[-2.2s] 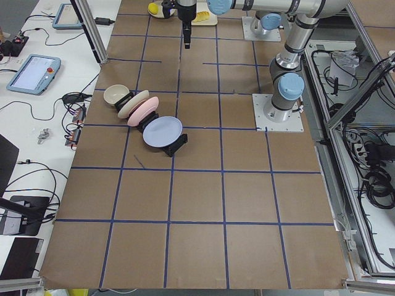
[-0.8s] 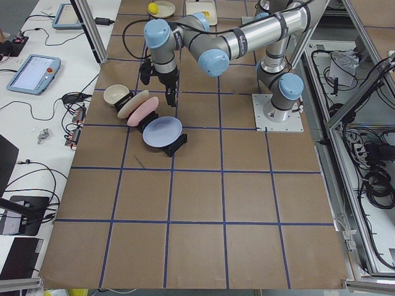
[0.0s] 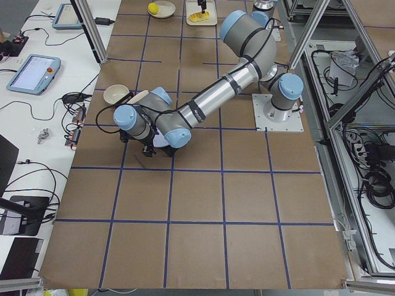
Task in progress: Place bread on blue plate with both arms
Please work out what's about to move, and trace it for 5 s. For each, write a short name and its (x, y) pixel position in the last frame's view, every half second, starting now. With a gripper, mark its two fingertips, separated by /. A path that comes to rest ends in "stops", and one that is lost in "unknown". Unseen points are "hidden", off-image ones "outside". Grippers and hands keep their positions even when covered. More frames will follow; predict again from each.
blue plate: (162, 131) (162, 131) (166, 128) (176, 119) (186, 110) (193, 95) (188, 66) (183, 59) (179, 57) (179, 60) (180, 61)
yellow ridged bread: (199, 17) (199, 17) (199, 17) hidden hidden hidden hidden hidden (192, 3) (183, 15) (177, 32)
robot's left gripper: (155, 152)/(158, 135) (158, 154)/(160, 139) (159, 147)/(159, 145) (160, 143)/(160, 143) (174, 135)/(174, 135) (191, 110)/(191, 109) (188, 78)/(188, 77) (178, 67)/(178, 66) (175, 67)/(175, 66) (168, 71)/(170, 61) (175, 76)/(177, 63)
robot's right gripper: (203, 13)/(200, 6) (202, 17)/(199, 10) (201, 20)/(198, 13) (200, 20)/(198, 17) (197, 11)/(196, 9) outside outside outside (192, 6)/(192, 5) (184, 21)/(184, 20) (176, 40)/(176, 39)

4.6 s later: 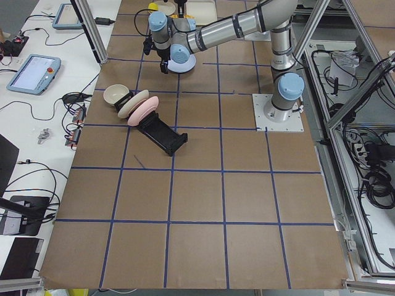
yellow ridged bread: (181, 18) (176, 36) (173, 50) (176, 55) stops
robot's left gripper: (167, 73)/(169, 61) (178, 74)/(180, 60) (189, 57)/(190, 45) (191, 54)/(192, 42) stops
robot's right gripper: (182, 25)/(182, 23) (174, 44)/(174, 42) (173, 55)/(173, 53) (176, 59)/(176, 57) (177, 60)/(177, 55) (174, 55)/(173, 45) (154, 19)/(156, 9) outside outside outside outside

